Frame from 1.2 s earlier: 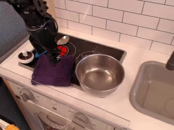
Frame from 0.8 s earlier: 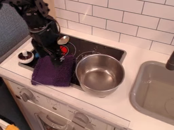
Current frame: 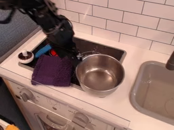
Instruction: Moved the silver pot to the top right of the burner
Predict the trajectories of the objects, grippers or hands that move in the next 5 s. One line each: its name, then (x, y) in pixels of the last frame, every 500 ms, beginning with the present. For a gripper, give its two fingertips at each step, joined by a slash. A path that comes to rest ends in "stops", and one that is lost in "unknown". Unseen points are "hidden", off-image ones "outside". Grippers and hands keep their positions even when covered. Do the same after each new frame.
silver pot: (100, 75) (99, 75) (99, 76) (95, 74) (96, 60) (104, 48) (108, 49) (109, 50) stops
black robot gripper: (76, 67)/(61, 57) (83, 72)/(71, 64) (85, 74)/(78, 69) (80, 70)/(77, 68) (81, 56)/(77, 54) (89, 45)/(85, 43) (95, 47)/(91, 45) (100, 50)/(90, 44) (102, 50)/(88, 41) (100, 44)/(86, 37) (96, 38)/(81, 31)

